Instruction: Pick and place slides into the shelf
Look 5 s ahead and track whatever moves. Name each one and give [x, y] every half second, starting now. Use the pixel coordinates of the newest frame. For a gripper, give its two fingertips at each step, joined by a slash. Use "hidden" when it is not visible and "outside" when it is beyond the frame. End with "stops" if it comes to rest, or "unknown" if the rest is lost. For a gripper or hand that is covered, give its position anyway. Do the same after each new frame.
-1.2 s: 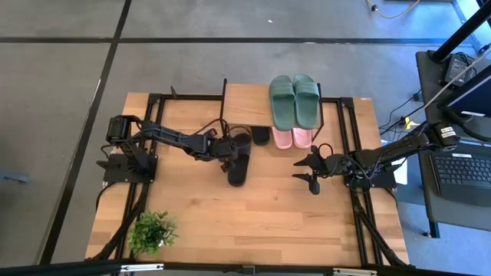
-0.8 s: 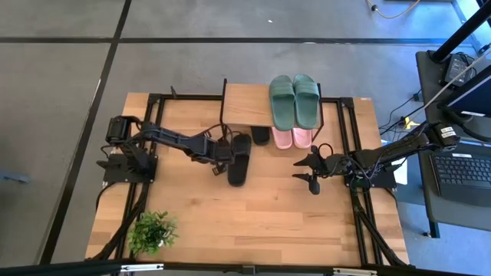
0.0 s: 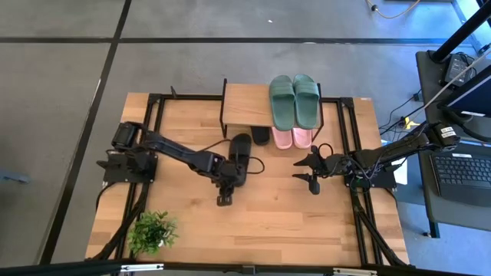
black slide sandal: [239, 159] [238, 147] [239, 132] [239, 123] stops
robot's left gripper: [234, 189]/[234, 192] [240, 180]/[240, 183] [240, 162]/[241, 165] [238, 150]/[239, 153] [240, 156]/[241, 159] [241, 158]/[242, 161] [240, 149]/[241, 152] [239, 143]/[240, 146] [241, 158]/[241, 161] [231, 147]/[232, 150] [210, 146]/[210, 150]
robot's right gripper: [292, 175]/[293, 166] [292, 175]/[293, 166] [293, 175]/[293, 166] [293, 175]/[293, 166] [293, 175]/[293, 166] [293, 175]/[293, 166] [293, 175]/[293, 166] [293, 175]/[293, 166] [292, 175]/[293, 166] [291, 166]/[293, 156] [298, 161]/[300, 151]

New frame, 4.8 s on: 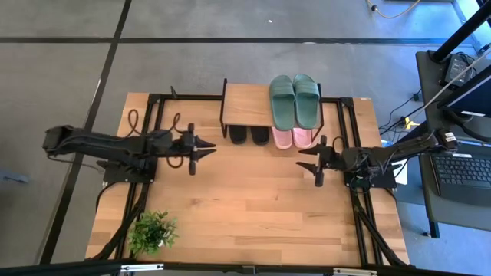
robot's left gripper: [217, 146]/[217, 149] [203, 147]/[203, 150] [197, 143]/[197, 147] [193, 140]/[194, 143] stops
robot's right gripper: [296, 163]/[297, 153] [301, 161]/[302, 151] [306, 159]/[307, 149] [306, 160]/[307, 149] [306, 160]/[307, 149] [306, 159]/[307, 149] [306, 147]/[309, 138] stops

